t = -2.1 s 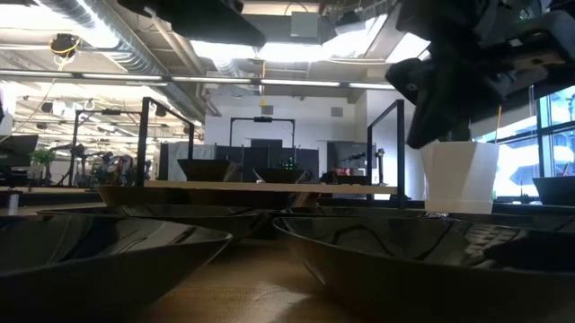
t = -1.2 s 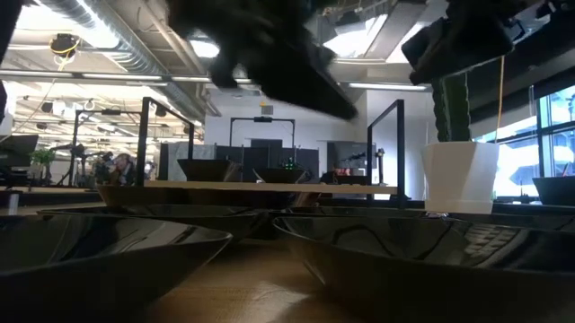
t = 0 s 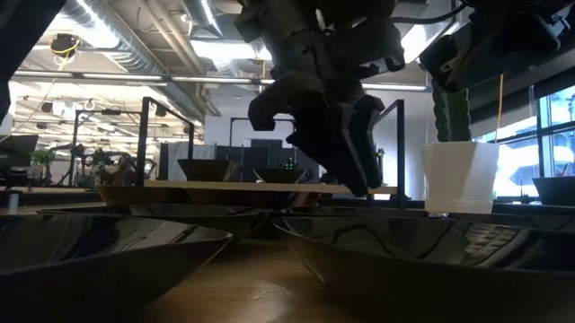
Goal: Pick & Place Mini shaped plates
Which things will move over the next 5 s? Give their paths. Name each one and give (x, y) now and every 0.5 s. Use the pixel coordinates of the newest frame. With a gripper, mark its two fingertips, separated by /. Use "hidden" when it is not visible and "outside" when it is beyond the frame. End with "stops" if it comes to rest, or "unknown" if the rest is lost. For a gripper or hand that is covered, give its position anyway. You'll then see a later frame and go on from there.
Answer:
small black rectangular dish: (376, 214) (376, 214) (376, 214) (376, 212) (376, 206) (367, 173) (352, 152) (351, 157) (349, 169) (348, 176) (349, 179)
robot's left gripper: (374, 184)/(359, 189) (379, 209)/(365, 220) (371, 215)/(360, 224) (364, 220)/(364, 220) (358, 198)/(358, 199) (352, 128)/(352, 128) (341, 146)/(341, 147) (341, 161)/(341, 161) (340, 171)/(340, 172) (340, 171)/(340, 174) (347, 153)/(348, 160)
robot's right gripper: (454, 84)/(450, 86) (456, 85)/(451, 87) (461, 85)/(457, 87) (463, 84)/(458, 86) (471, 85)/(466, 88) (478, 83)/(472, 85) (479, 82)/(474, 85) (478, 80)/(473, 83) (479, 81)/(473, 84) stops

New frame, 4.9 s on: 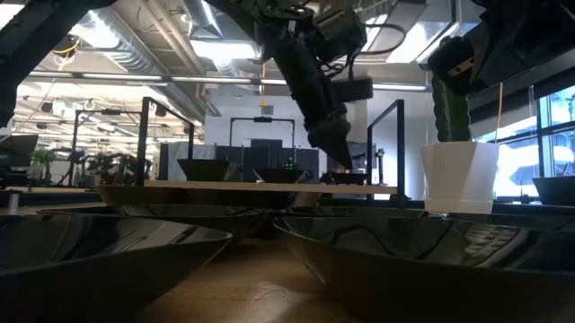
robot's left gripper: (348, 160)/(349, 166) (324, 102)/(323, 104) outside outside outside outside outside outside outside outside (186, 9)/(186, 9)
robot's right gripper: (480, 82)/(474, 85) (514, 72)/(507, 75) (485, 16)/(478, 20) outside outside outside outside outside (357, 5)/(356, 6) outside outside/(422, 0)

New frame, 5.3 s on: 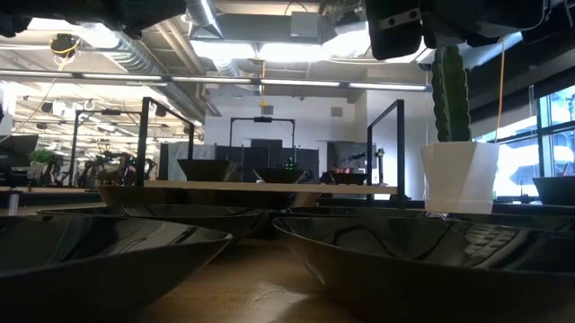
robot's left gripper: (186, 8)/(186, 7) (185, 7)/(185, 7) (186, 1)/(186, 1) (187, 5)/(187, 4) (189, 9)/(189, 9) (191, 1)/(191, 1) outside outside outside outside outside
robot's right gripper: (429, 1)/(424, 2) (423, 27)/(420, 28) (422, 31)/(418, 31) (334, 71)/(333, 71) (298, 58)/(298, 58) (296, 57)/(295, 57) outside outside (289, 46)/(289, 46) (260, 61)/(260, 61) (287, 123)/(287, 123)

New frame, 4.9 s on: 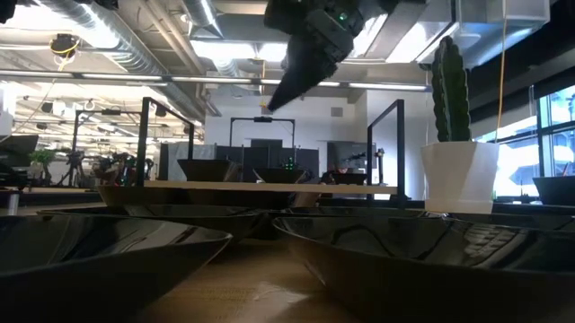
black square bowl: (243, 211) (243, 211) (243, 211) (249, 201) (248, 205) (243, 202) (242, 174) (247, 134) (229, 107) (214, 122) (210, 145)
robot's right gripper: (271, 110)/(271, 110) (268, 117)/(268, 118) (311, 150)/(289, 156) (336, 200)/(302, 198) (319, 218)/(296, 214) (299, 213)/(295, 212) (312, 166)/(311, 166) (300, 136)/(299, 136) (237, 110)/(237, 110) (224, 128)/(224, 128) (222, 156)/(222, 156)

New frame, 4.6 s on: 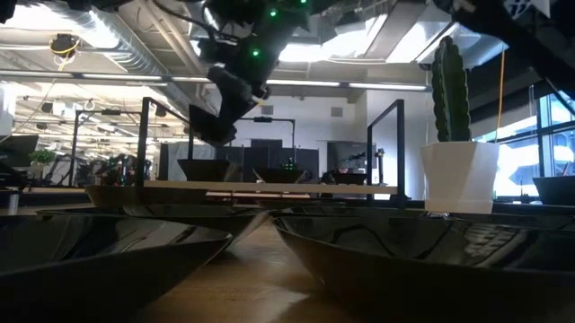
black square bowl: (211, 127) (210, 150) (209, 169) stops
robot's left gripper: outside outside outside outside outside outside (168, 5)/(168, 5) (167, 6)/(167, 6) outside (192, 33)/(192, 33) (207, 40)/(207, 40)
robot's right gripper: (222, 130)/(222, 130) (222, 155)/(222, 155) (215, 138)/(219, 137) (207, 3)/(207, 3) (274, 37)/(274, 37) (349, 26)/(349, 26) (347, 12)/(347, 12) (360, 10)/(360, 10) (361, 4)/(361, 4) (360, 6)/(360, 7) (360, 10)/(359, 11)

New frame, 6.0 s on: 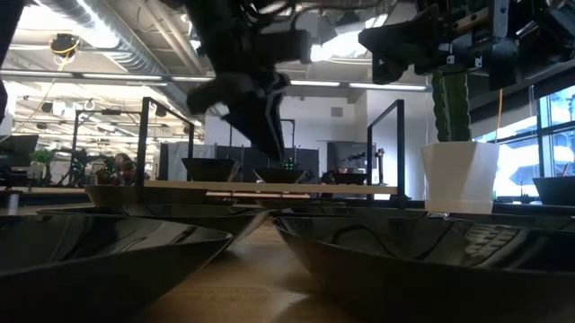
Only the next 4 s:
small black oval dish: (299, 210) (299, 210) (299, 210) (299, 210) (301, 208) (306, 149) (285, 123) (273, 137) (272, 146)
robot's left gripper: (280, 156)/(276, 159) (297, 176)/(284, 184) (297, 201)/(285, 213) (299, 207)/(292, 215) (296, 211)/(296, 211) (309, 153)/(309, 153) (293, 104)/(293, 104) (285, 134)/(285, 134) (286, 148)/(286, 148)

